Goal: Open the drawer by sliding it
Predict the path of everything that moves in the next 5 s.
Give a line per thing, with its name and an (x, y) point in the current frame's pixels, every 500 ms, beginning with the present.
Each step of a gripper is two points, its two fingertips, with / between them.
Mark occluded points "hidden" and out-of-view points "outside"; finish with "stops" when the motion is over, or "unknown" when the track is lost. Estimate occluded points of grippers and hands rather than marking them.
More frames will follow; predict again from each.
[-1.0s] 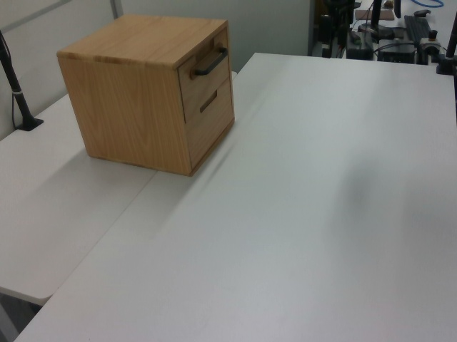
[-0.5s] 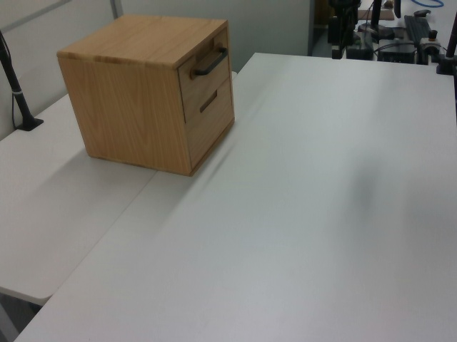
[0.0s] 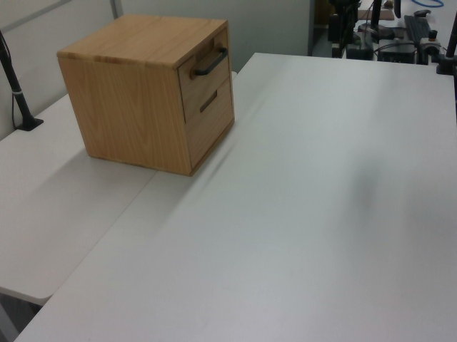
wooden drawer with black handle: (164, 69) (164, 69) (164, 69) (164, 69) (164, 69) (164, 69) (167, 69) (188, 72) (221, 77) (236, 79) (248, 80)
gripper: (347, 45)/(336, 57) (331, 57)/(319, 68) (286, 67)/(259, 65) (241, 75)/(215, 57) (223, 70)/(207, 55) (217, 66)/(212, 61) (217, 66)/(213, 61) (249, 69)/(244, 66) (289, 73)/(283, 72) (301, 74)/(295, 73) (328, 77)/(307, 80)

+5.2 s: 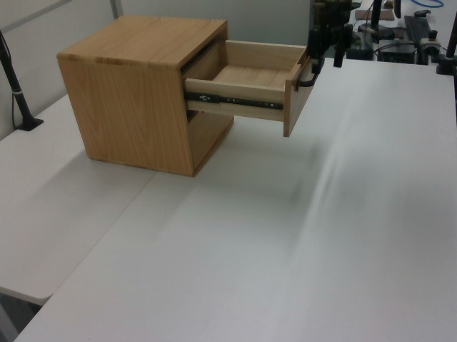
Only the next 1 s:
gripper: (336, 68)/(316, 74) (344, 53)/(330, 61) (352, 44)/(345, 58)

